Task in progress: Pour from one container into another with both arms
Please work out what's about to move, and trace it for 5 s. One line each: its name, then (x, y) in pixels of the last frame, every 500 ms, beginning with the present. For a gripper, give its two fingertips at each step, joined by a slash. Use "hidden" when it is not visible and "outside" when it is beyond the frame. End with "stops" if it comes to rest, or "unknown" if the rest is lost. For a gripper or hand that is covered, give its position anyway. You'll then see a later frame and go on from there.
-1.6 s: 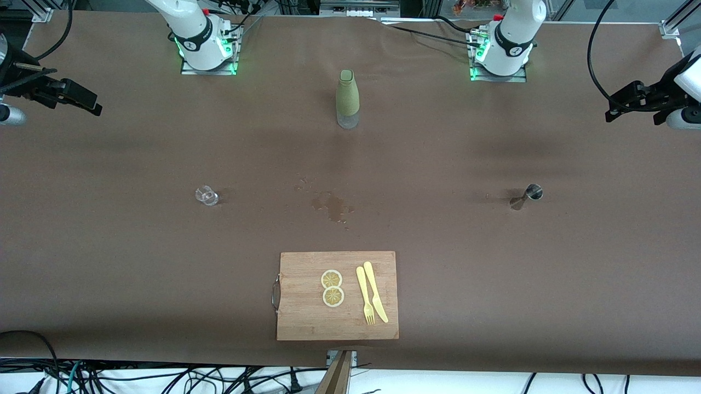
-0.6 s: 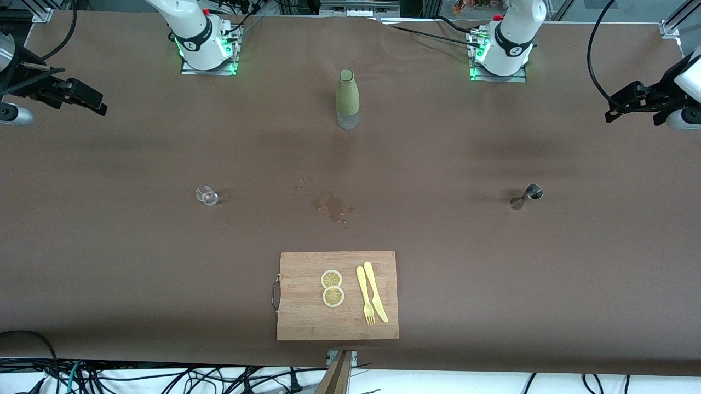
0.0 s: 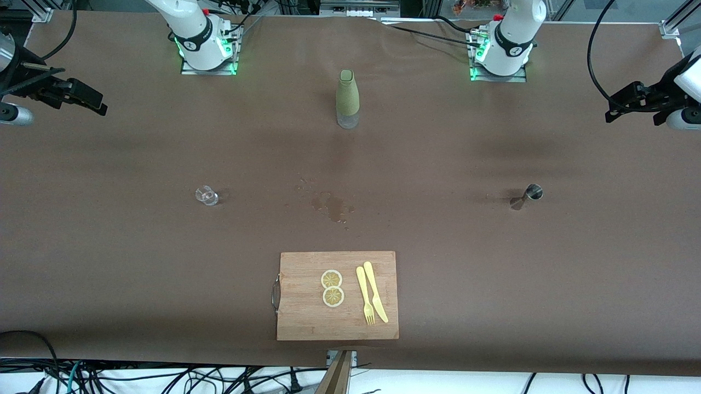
robot's left gripper: (607, 118)/(652, 120) (607, 119)/(652, 121) (607, 119)/(651, 121) (607, 119)/(651, 121) (607, 119)/(651, 121) (609, 132)/(652, 134) (622, 160)/(662, 171) (611, 178)/(640, 195) (590, 186)/(610, 209) (570, 193)/(585, 220) (546, 185)/(554, 213)
robot's right gripper: (61, 105)/(103, 112) (61, 105)/(103, 112) (61, 105)/(103, 112) (66, 112)/(105, 116) (88, 142)/(115, 126) (115, 166)/(128, 138) (154, 187)/(155, 156) (185, 201)/(183, 172) (198, 204)/(197, 176) (209, 208)/(208, 181) (216, 208)/(214, 181)

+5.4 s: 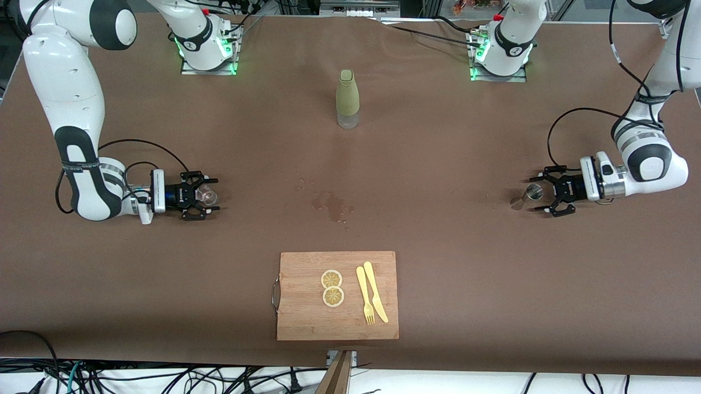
small clear glass cup: (207, 196) (207, 196) (210, 193) (220, 200) (236, 202) (239, 204) (239, 202) (256, 191) (288, 190) (321, 188) (344, 182)
metal jigger: (527, 197) (527, 197) (527, 197) (527, 197) (526, 195) (526, 195) (526, 192) (516, 196) (477, 204) (433, 206) (398, 199)
robot's left gripper: (530, 183)/(535, 209) (519, 186)/(524, 212) (517, 186)/(521, 211) (513, 190)/(515, 206) (513, 195)/(514, 203) (512, 195)/(513, 202) (514, 192)/(515, 198) (509, 194)/(510, 200) (464, 208)/(464, 215) (421, 208)/(422, 215) (391, 200)/(392, 207)
robot's right gripper: (218, 207)/(217, 181) (223, 197)/(222, 190) (227, 192)/(226, 187) (240, 198)/(239, 194) (257, 200)/(256, 195) (261, 203)/(260, 198) (261, 200)/(261, 194) (272, 189)/(272, 184) (303, 190)/(303, 185) (335, 192)/(336, 187) (360, 186)/(361, 180)

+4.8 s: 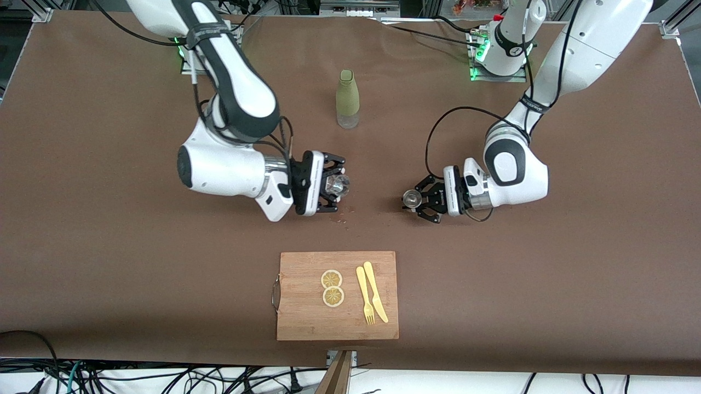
small clear glass cup: (338, 185) (350, 179) (355, 174) (356, 173) (356, 172) (358, 171) (361, 170) (363, 170) stops
metal jigger: (411, 202) (384, 196) (374, 193) (372, 191) (371, 190) (371, 188) stops
robot's left gripper: (402, 202)/(403, 209) (375, 193)/(376, 200) (365, 189)/(366, 196) (365, 190)/(367, 197) (364, 188)/(366, 195) (363, 187)/(365, 193) stops
robot's right gripper: (350, 190)/(351, 184) (359, 185)/(360, 180) (362, 182)/(363, 177) (357, 179)/(357, 175) (355, 178)/(356, 173) (356, 177)/(357, 172) stops

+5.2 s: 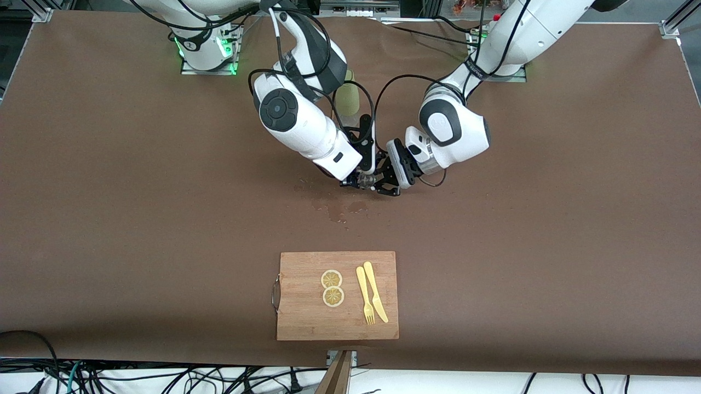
small clear glass cup: (368, 173) (368, 172) (367, 167) (325, 169) (262, 175) (211, 178) (188, 175) (194, 178) (199, 181) (203, 185) (205, 187)
metal jigger: (371, 184) (373, 185) (378, 190) (411, 192) (458, 191) (501, 190) (528, 188) (531, 189) stops
robot's left gripper: (361, 182)/(363, 189) (361, 183)/(364, 189) (367, 187)/(369, 194) (392, 200)/(395, 207) (438, 198)/(440, 205) (499, 186)/(500, 193) (517, 187)/(517, 193) (520, 190)/(520, 196) (523, 190)/(523, 196) (522, 190)/(522, 196) (525, 186)/(526, 204)
robot's right gripper: (360, 173)/(360, 169) (360, 173)/(360, 168) (371, 173)/(372, 168) (357, 184)/(358, 178) (288, 186)/(288, 180) (226, 173)/(224, 167) (208, 172)/(207, 168) (216, 175)/(215, 171) (218, 180)/(217, 176) (221, 185)/(220, 180) (223, 188)/(221, 182)

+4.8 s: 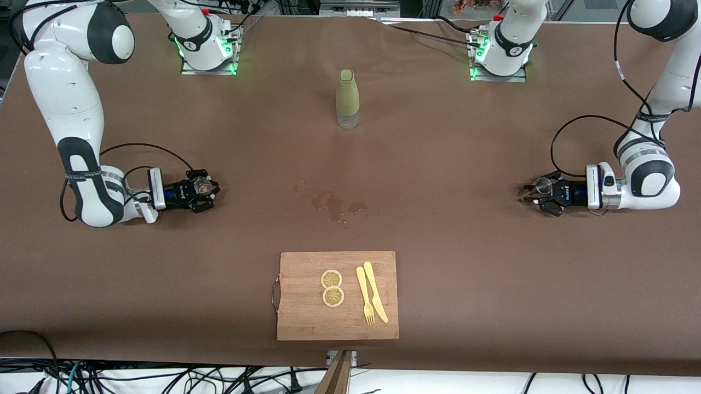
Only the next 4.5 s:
robot's left gripper: (523, 189)/(523, 199) (530, 181)/(531, 208) (561, 184)/(564, 211) (606, 177)/(610, 208) (634, 164)/(647, 199) (633, 147)/(662, 179) (622, 137)/(660, 158) (603, 121)/(646, 128) (598, 117)/(642, 118) (597, 117)/(641, 119)
robot's right gripper: (222, 187)/(221, 183) (222, 193)/(219, 178) (208, 197)/(203, 172) (190, 193)/(185, 167) (165, 186)/(158, 158) (136, 183)/(129, 150) (126, 183)/(127, 152) (69, 133)/(92, 108) (61, 113)/(102, 103) (61, 103)/(102, 106)

